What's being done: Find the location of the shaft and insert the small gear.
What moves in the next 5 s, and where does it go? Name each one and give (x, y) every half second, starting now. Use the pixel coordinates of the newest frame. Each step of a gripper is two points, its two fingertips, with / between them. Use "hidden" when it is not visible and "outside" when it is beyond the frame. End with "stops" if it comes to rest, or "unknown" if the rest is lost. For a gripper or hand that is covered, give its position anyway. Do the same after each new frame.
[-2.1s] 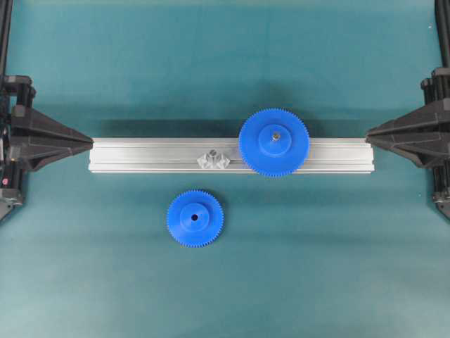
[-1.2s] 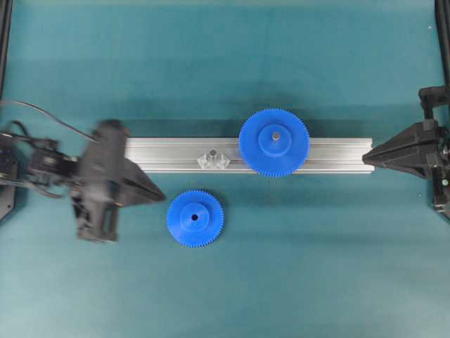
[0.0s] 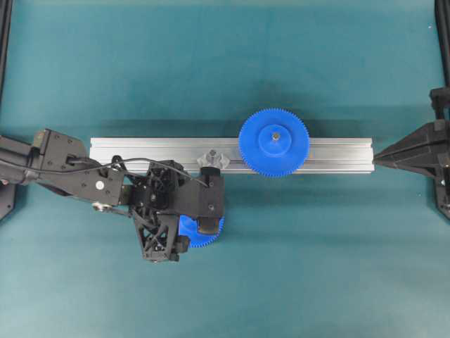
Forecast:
small blue gear: (195, 218) (195, 218) (195, 218) (195, 218) (195, 215) (200, 190) (209, 158) (215, 155) (218, 153) (210, 153) (213, 152)
left gripper: (187, 199)/(187, 238) (190, 198)/(190, 238) (194, 198)/(194, 236) (195, 202)/(195, 233) (195, 201)/(195, 228) (200, 175)/(200, 203) (208, 142)/(208, 170) (214, 139)/(214, 167) (217, 137)/(217, 165) (209, 137)/(209, 165) (213, 137)/(213, 165)
right gripper: (373, 157)/(373, 161) (375, 156)/(375, 161) (376, 156)/(376, 161) (377, 156)/(377, 161) (379, 156)/(379, 161) (381, 156)/(381, 161) (382, 156)/(382, 161) stops

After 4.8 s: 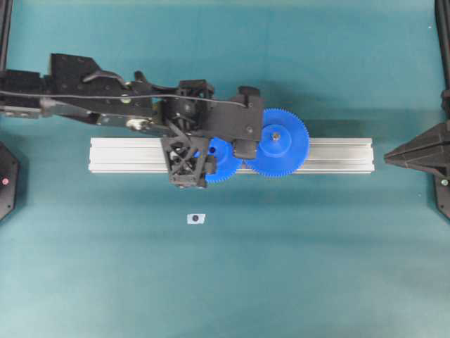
left gripper: (212, 137)/(212, 165) (213, 137)/(213, 165) (213, 137)/(213, 165) (213, 134)/(213, 167) (215, 131)/(215, 167) (211, 123)/(211, 160) (202, 114)/(202, 151) (208, 120)/(208, 156) (215, 128)/(215, 164) (220, 140)/(220, 177) (208, 130)/(208, 167)

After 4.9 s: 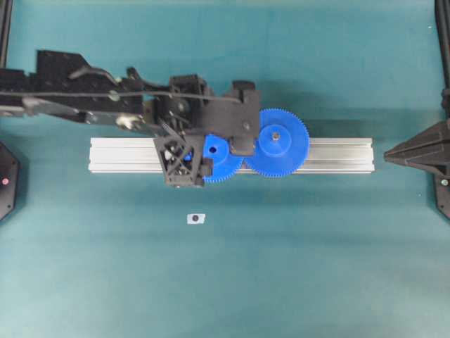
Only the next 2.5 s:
left gripper: (208, 130)/(208, 167) (210, 129)/(210, 166) (212, 128)/(212, 165) (214, 128)/(214, 164) (216, 130)/(216, 167) (217, 139)/(217, 175)

